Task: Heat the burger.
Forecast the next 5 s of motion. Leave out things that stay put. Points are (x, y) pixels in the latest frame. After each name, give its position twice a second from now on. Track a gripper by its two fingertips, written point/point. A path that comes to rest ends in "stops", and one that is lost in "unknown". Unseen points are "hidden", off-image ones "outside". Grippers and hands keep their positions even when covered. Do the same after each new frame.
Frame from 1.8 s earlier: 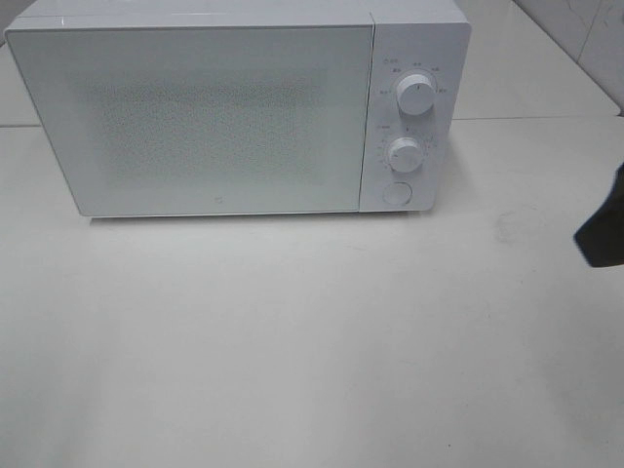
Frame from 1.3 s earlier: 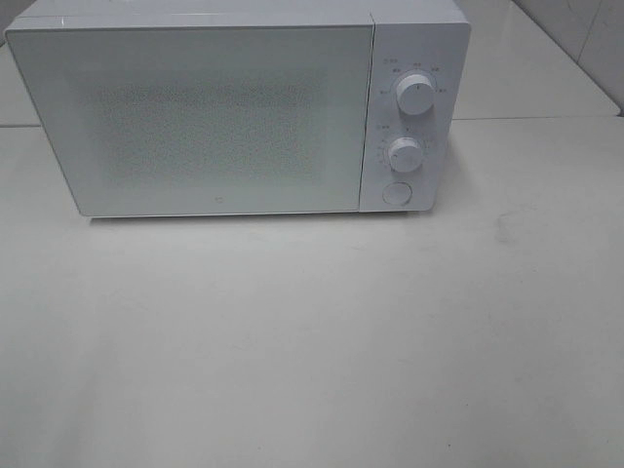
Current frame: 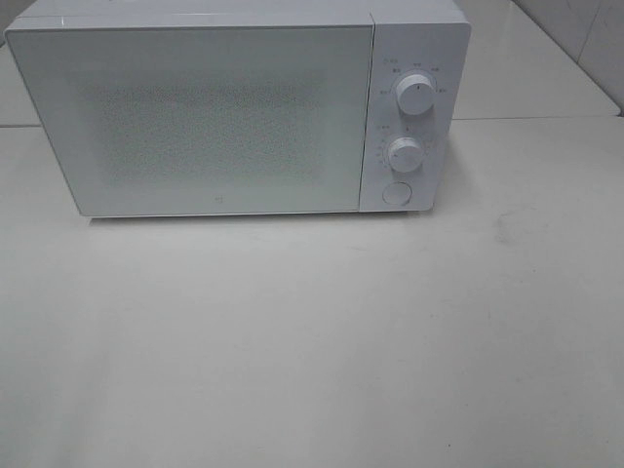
black robot gripper: outside outside outside outside outside outside (573, 135)/(581, 129) (518, 172)/(526, 166) (452, 205)/(460, 200) (411, 212)/(419, 208) (420, 215)/(424, 209)

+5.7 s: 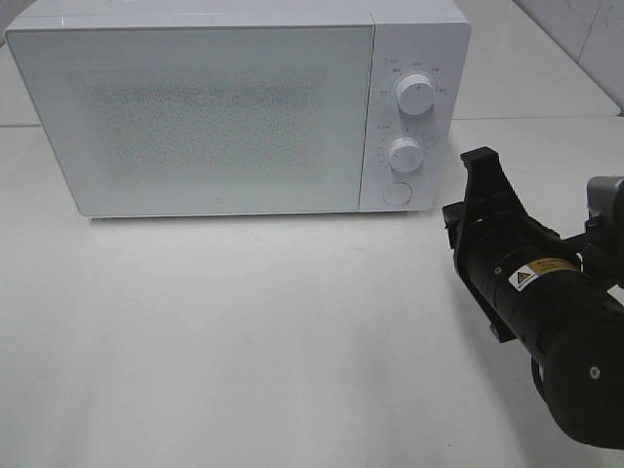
white microwave door: (203, 121) (203, 121) (203, 121) (203, 121) (203, 121) (203, 121) (203, 121) (201, 128) (195, 146) (145, 184) (94, 221)
black robot gripper: (449, 218)/(448, 209) (451, 239)/(449, 230) (424, 238)/(422, 229) (415, 222)/(414, 214) (407, 206)/(407, 198) (398, 200)/(398, 192) stops

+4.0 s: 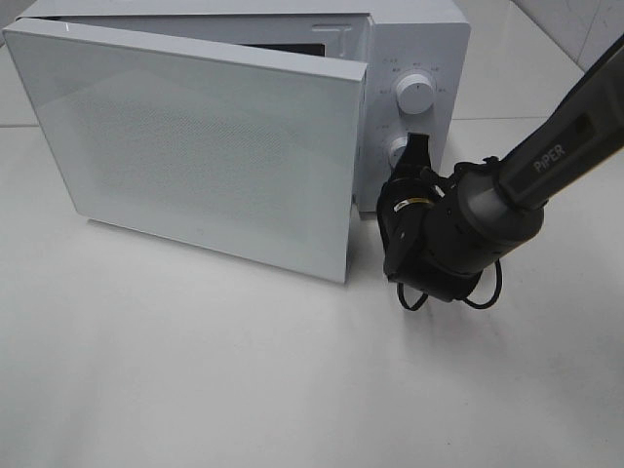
white microwave door: (195, 146) (145, 184) (94, 221) (64, 244) stops
black robot gripper: (396, 198)/(396, 191) (397, 199)/(397, 191) (397, 199)/(397, 192) (399, 200)/(399, 192) (403, 201)/(401, 193) (382, 220)/(388, 216) (383, 252)/(392, 246) (402, 264)/(410, 250) (418, 262)/(423, 236) (375, 241)/(383, 202) (323, 220)/(330, 180)

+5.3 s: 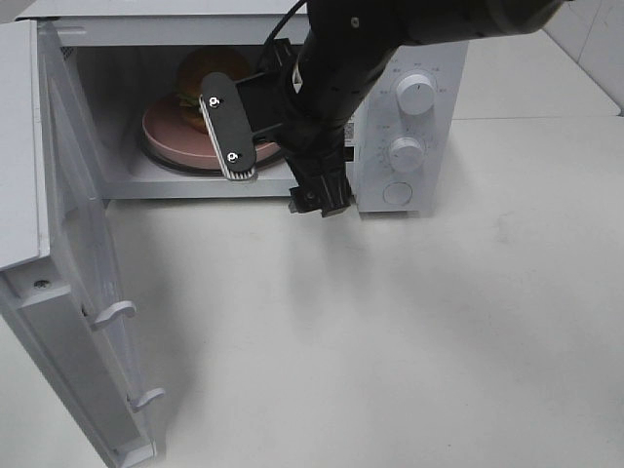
pink plate: (219, 127) (219, 127) (219, 127) (219, 127) (219, 127) (217, 128) (215, 132) (214, 141) (214, 149) (236, 165) (269, 182)
burger: (216, 91) (216, 91) (216, 91) (216, 91) (216, 91) (218, 90) (220, 92) (221, 98) (222, 103) (243, 117) (275, 130)
black robot gripper: (292, 207)/(297, 168) (259, 197)/(265, 158) (256, 191)/(261, 153) (251, 178)/(256, 142) (248, 168)/(252, 143) (240, 163)/(243, 151) (235, 168)/(237, 158) (239, 179)/(241, 170) (242, 191)/(245, 181) (274, 211)/(277, 201) (319, 230)/(323, 219)

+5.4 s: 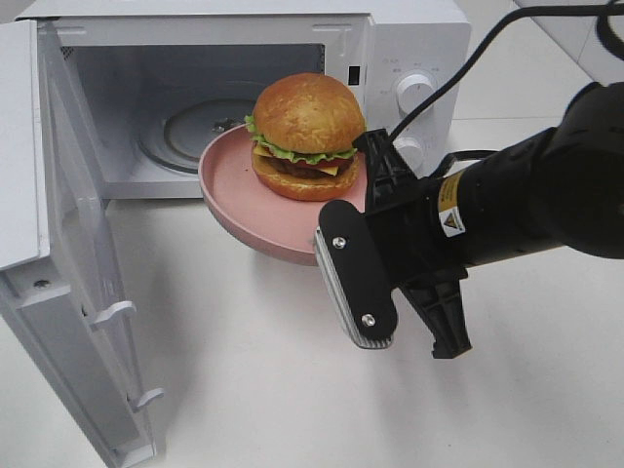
pink plate: (301, 194) (362, 203) (454, 228) (559, 222) (622, 222) hidden hidden hidden (622, 333) stops
burger: (306, 137) (369, 141) (454, 160) (564, 156) (622, 159) hidden hidden hidden hidden hidden hidden
black robot gripper: (359, 245)/(363, 233) (430, 254)/(434, 242) (533, 290)/(537, 275) (622, 285)/(622, 270) outside outside outside outside (622, 390)/(622, 373) (615, 378)/(622, 359) (599, 357)/(618, 334)

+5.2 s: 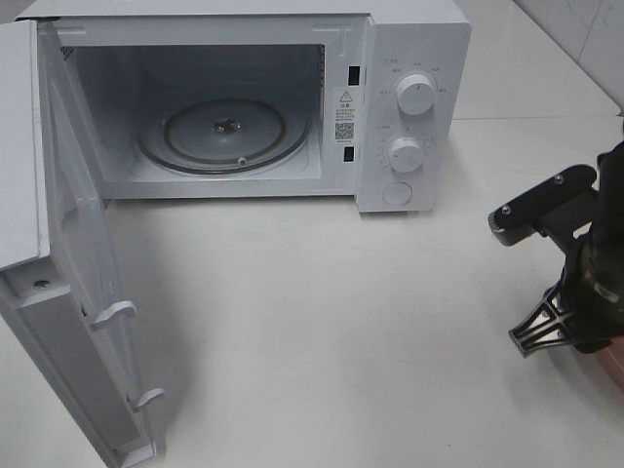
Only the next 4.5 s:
black robot gripper: (593, 349)/(616, 324) (566, 307)/(595, 281) outside outside outside outside outside outside outside outside

